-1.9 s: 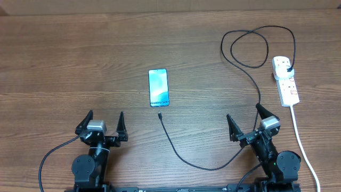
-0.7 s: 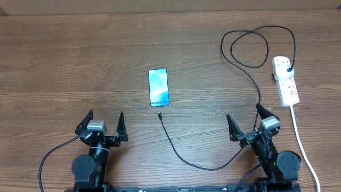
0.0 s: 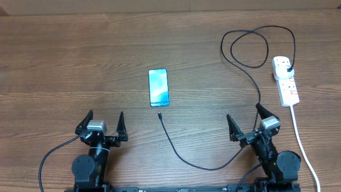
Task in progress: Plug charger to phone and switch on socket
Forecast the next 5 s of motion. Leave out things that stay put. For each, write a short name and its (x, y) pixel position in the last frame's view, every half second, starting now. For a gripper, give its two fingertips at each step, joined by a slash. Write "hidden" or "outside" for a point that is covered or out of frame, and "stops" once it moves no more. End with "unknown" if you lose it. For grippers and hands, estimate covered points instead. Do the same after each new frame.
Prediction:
robot's left gripper: (93, 112)/(121, 113) (93, 112)/(121, 113) (93, 112)/(121, 113) (93, 112)/(121, 113) (90, 112)/(119, 112) (84, 103)/(117, 106) (115, 86)/(141, 87) (144, 87)/(144, 87) (147, 87)/(170, 87) (149, 84)/(173, 83) (147, 87)/(168, 85)

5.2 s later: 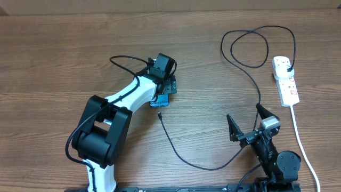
blue-screen Galaxy smartphone: (159, 87) (159, 87) (159, 87) (159, 87) (159, 87) (159, 88) (162, 90) (164, 93) (167, 95) stops
robot's left gripper: (147, 87)/(169, 85) (146, 88)/(168, 84) (146, 88)/(168, 84) (145, 90)/(167, 86) (145, 82)/(168, 78) (149, 85)/(167, 83) (149, 90)/(168, 88) (155, 92)/(172, 89) (160, 95)/(176, 92) (161, 93)/(179, 90) (162, 92)/(181, 89)
robot's right gripper: (230, 115)/(256, 105) (230, 115)/(256, 105) (235, 113)/(264, 99) (232, 77)/(258, 72) (224, 80)/(246, 80) (219, 85)/(242, 90) (213, 89)/(236, 94) (179, 102)/(198, 108) (166, 100)/(176, 105) (162, 101)/(171, 104) (165, 100)/(169, 102)

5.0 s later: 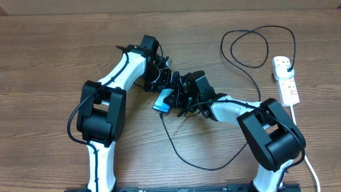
blue-screen Galaxy smartphone: (169, 94) (172, 80) (174, 76) (173, 79) (162, 81) (131, 83) (132, 86) stops
robot's left gripper: (162, 92)/(181, 89) (166, 84)/(179, 78) (180, 69)/(180, 66) (183, 73)/(183, 71) (159, 67)/(159, 67) (138, 76)/(138, 76) (139, 80)/(139, 79) stops
robot's right gripper: (165, 100)/(169, 102) (172, 87)/(172, 87) (173, 88)/(173, 88) (174, 89)/(174, 89) (176, 77)/(177, 81) (182, 94)/(194, 96) (161, 133)/(182, 121) (167, 128)/(190, 117) (175, 118)/(193, 112) (186, 118)/(189, 117) (181, 125)/(193, 121)

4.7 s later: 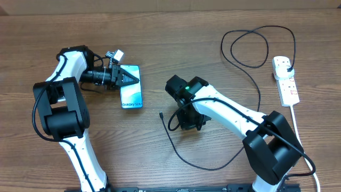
black charger cable plug: (161, 115) (161, 115) (161, 115) (161, 115) hidden hidden hidden hidden hidden (190, 98) (173, 108)
robot's left gripper: (138, 81)/(138, 80) (138, 80)/(138, 80) (138, 80)/(138, 80) (140, 80)/(140, 80) (140, 80)/(140, 80) (140, 80)/(140, 80) (140, 80)/(140, 80) (140, 80)/(140, 80) (140, 80)/(140, 80) (141, 74)/(141, 74) (142, 82)/(142, 82)
robot's right gripper: (191, 127)/(196, 125) (172, 129)/(182, 124) (171, 135)/(175, 132) (171, 132)/(174, 130) (192, 108)/(200, 108) (192, 98)/(198, 99) (192, 101)/(196, 101) (195, 102)/(195, 102) (196, 104)/(196, 104) (191, 103)/(191, 103) (174, 123)/(174, 123)

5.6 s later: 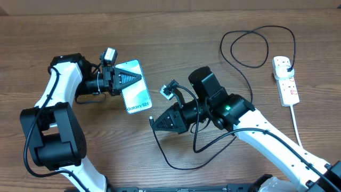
blue-screen Galaxy smartphone: (134, 86) (143, 85) (144, 85) (148, 82) (151, 79) (153, 79) (155, 78) stops
black charger cable plug: (151, 121) (147, 119) (153, 113) (155, 110) (156, 109) (156, 109) (157, 108) (158, 107) (158, 107) stops
robot's left gripper: (140, 76)/(140, 76) (149, 76)/(149, 75) (152, 76)/(152, 76) (153, 73)/(153, 73) (158, 71)/(158, 70) (162, 71)/(162, 71) stops
robot's right gripper: (154, 127)/(154, 127) (150, 126)/(150, 126) (157, 116)/(157, 116) (157, 117)/(157, 117) (158, 115)/(158, 115) (158, 115)/(158, 115) (158, 114)/(158, 114) (160, 112)/(160, 112) (160, 112)/(160, 112) (160, 112)/(160, 112) (162, 110)/(162, 110)

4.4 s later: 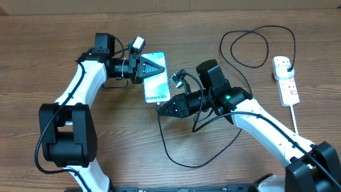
blue-screen Galaxy smartphone: (156, 77) (156, 77) (156, 75) (154, 71) (139, 74) (137, 78) (137, 79) (137, 79) (137, 79) (143, 76) (148, 74)
robot's left gripper: (164, 69)/(164, 69) (164, 69)/(164, 69) (164, 68)/(164, 68) (163, 63)/(163, 63) (145, 67)/(145, 67) (141, 72)/(142, 72) (141, 72)/(141, 72) (141, 72)/(141, 72) (141, 72)/(141, 72) (142, 64)/(142, 64) (152, 64)/(152, 64)
robot's right gripper: (160, 112)/(160, 112) (160, 112)/(160, 112) (162, 111)/(162, 111) (163, 111)/(163, 111) (200, 118)/(200, 118) (213, 117)/(223, 116) (209, 118)/(215, 118) (208, 117)/(212, 117) (210, 118)/(210, 118) (205, 114)/(205, 114) (180, 115)/(180, 115)

